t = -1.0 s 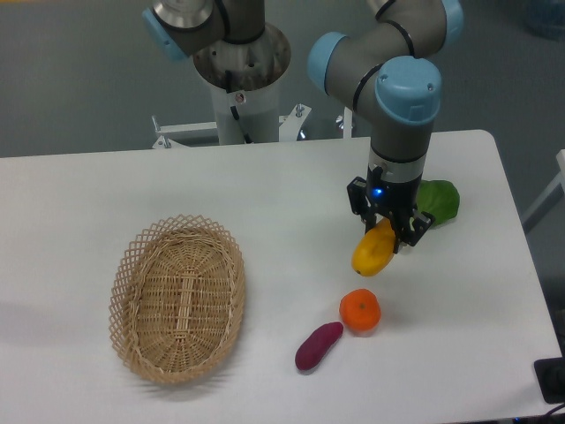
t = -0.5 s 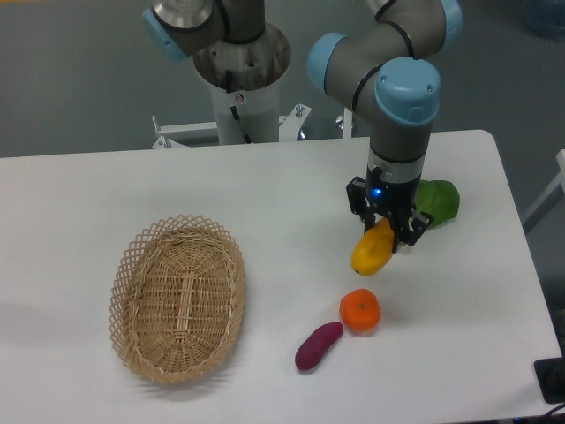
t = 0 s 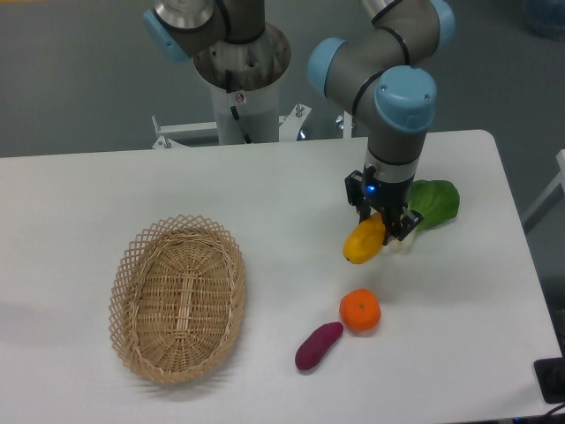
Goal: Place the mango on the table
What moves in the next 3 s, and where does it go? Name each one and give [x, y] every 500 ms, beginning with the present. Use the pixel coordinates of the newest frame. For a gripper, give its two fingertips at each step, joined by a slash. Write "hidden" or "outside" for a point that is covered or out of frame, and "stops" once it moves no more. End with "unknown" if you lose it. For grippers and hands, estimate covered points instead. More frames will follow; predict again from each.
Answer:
yellow mango: [366, 237] [352, 222] [340, 220] [337, 222] [342, 223] stops
gripper: [387, 239]/[367, 224] [369, 225]/[354, 209] [355, 223]/[340, 206] [353, 226]/[337, 206] [363, 233]/[336, 203] [383, 238]/[350, 207] [409, 237]/[370, 207]

